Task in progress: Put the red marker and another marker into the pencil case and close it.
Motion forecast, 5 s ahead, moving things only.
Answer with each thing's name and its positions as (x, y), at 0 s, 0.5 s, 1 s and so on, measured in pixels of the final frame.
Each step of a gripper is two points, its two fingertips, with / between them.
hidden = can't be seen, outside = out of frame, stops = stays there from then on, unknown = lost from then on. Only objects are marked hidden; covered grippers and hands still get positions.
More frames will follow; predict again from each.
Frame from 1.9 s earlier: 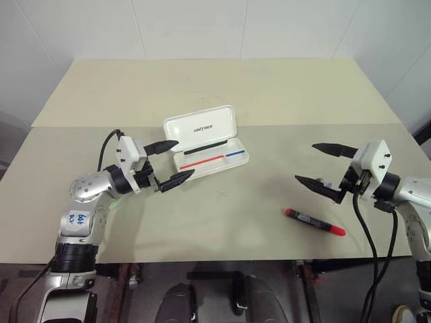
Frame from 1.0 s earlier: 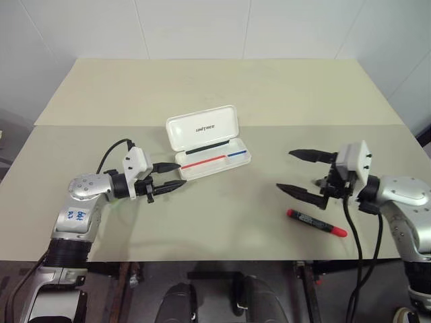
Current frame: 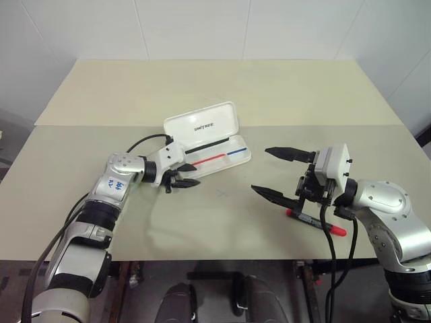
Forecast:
white pencil case: (207, 141) (213, 149) (218, 157) (224, 166) (224, 167) (224, 168) (224, 169) (224, 169) (224, 169) (223, 169) (219, 169)
red and black marker: (317, 223) (318, 224) (320, 225) (321, 226) (320, 225) (320, 225) (319, 224) (319, 224) (318, 224) (309, 219) (266, 197)
left gripper: (197, 169)/(201, 182) (200, 177)/(202, 188) (202, 185)/(204, 193) (204, 194)/(205, 201) (208, 193)/(209, 208) (212, 192)/(212, 216) (212, 185)/(212, 216) (199, 181)/(196, 213) (187, 176)/(180, 211) (176, 172)/(170, 208) (168, 170)/(166, 204)
right gripper: (264, 150)/(251, 186) (264, 147)/(250, 184) (263, 145)/(250, 181) (264, 143)/(249, 180) (263, 144)/(249, 181) (262, 146)/(250, 182) (266, 153)/(254, 188) (287, 177)/(278, 205) (308, 200)/(301, 221) (310, 215)/(306, 226) (268, 192)/(265, 204)

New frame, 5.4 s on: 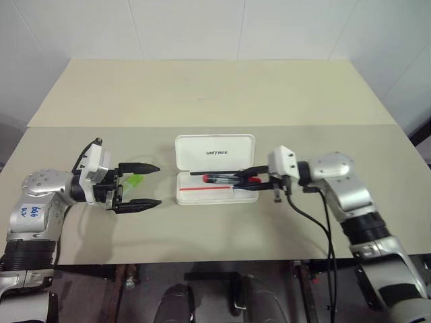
red and black marker: (232, 180) (217, 180) (212, 177) (211, 177) (211, 177) (211, 177) (210, 177) (212, 177) stops
green highlighter: (125, 190) (122, 192) (119, 193) (118, 193) (118, 193) (117, 193) (116, 193) (119, 192) (140, 176) (180, 174) (207, 188)
left gripper: (161, 169)/(162, 201) (166, 170)/(171, 202) (168, 170)/(176, 202) (163, 171)/(173, 201) (126, 176)/(144, 200) (103, 181)/(125, 198) (109, 185)/(127, 197) (117, 186)/(129, 194) (140, 170)/(149, 178) (182, 168)/(188, 180) (209, 179)/(212, 196)
right gripper: (234, 174)/(233, 186) (218, 174)/(218, 185) (214, 171)/(214, 183) (213, 162)/(215, 191) (233, 152)/(230, 187) (247, 146)/(240, 181) (251, 144)/(243, 179) (254, 143)/(245, 178) (255, 144)/(246, 178) (262, 154)/(253, 189) (268, 163)/(259, 199)

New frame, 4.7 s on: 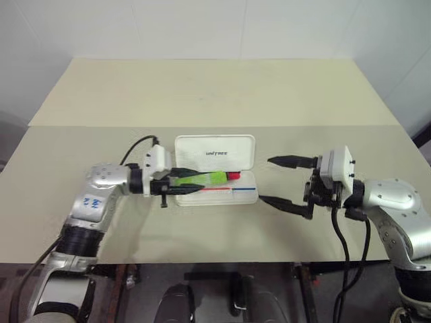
white pencil case: (216, 170) (215, 170) (215, 170) (215, 170) (214, 170) (214, 170) (211, 170) (208, 171) stops
red and black marker: (215, 177) (215, 177) (214, 177) (214, 177) (214, 177) (213, 176) (211, 176) (207, 177) stops
green highlighter: (199, 180) (207, 190) (206, 193) (205, 195) (204, 195) (204, 195) (201, 194) (199, 195) stops
small purple eraser: hidden hidden hidden (317, 184) (317, 184) (316, 183) (313, 183) (260, 179) (235, 188) (232, 193) (233, 194)
left gripper: (201, 173)/(205, 187) (210, 178)/(213, 198) (212, 178)/(214, 203) (216, 174)/(218, 205) (199, 162)/(200, 195) (182, 150)/(181, 186) (176, 148)/(175, 185) (177, 156)/(177, 192) (179, 163)/(180, 199) (179, 164)/(181, 199) (179, 161)/(182, 196)
right gripper: (267, 160)/(258, 196) (269, 162)/(260, 198) (272, 159)/(261, 195) (276, 157)/(264, 192) (292, 164)/(281, 191) (307, 172)/(297, 191) (302, 178)/(299, 186) (249, 175)/(249, 182) (225, 186)/(225, 193) (221, 185)/(222, 201) (222, 172)/(224, 202)

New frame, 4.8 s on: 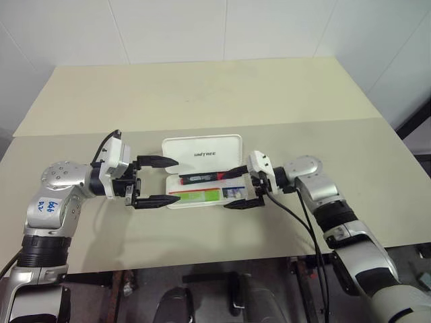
white pencil case: (205, 172) (206, 172) (205, 172) (205, 172) (205, 172) (206, 173) (210, 175) (211, 190) stops
left gripper: (179, 163)/(181, 198) (179, 157)/(182, 192) (162, 155)/(170, 186) (161, 166)/(162, 173) (149, 145)/(151, 148) (171, 143)/(172, 146) (179, 149)/(180, 152) (185, 173)/(185, 176) (192, 185)/(192, 188) (197, 192)/(197, 195) (192, 176)/(192, 179)
right gripper: (221, 177)/(223, 206) (224, 164)/(226, 195) (287, 144)/(280, 176) (289, 148)/(283, 181) (291, 147)/(285, 181) (282, 143)/(274, 175) (271, 144)/(263, 176) (269, 143)/(260, 175) (273, 164)/(268, 193) (279, 171)/(275, 200) (278, 173)/(274, 202)

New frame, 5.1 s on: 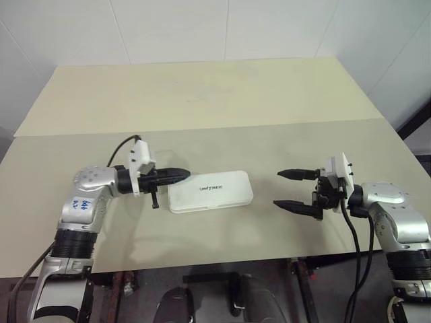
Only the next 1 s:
left gripper: (191, 172)/(191, 175) (173, 170)/(180, 187) (164, 161)/(177, 187)
right gripper: (277, 174)/(273, 202) (296, 166)/(287, 196) (316, 161)/(303, 189)

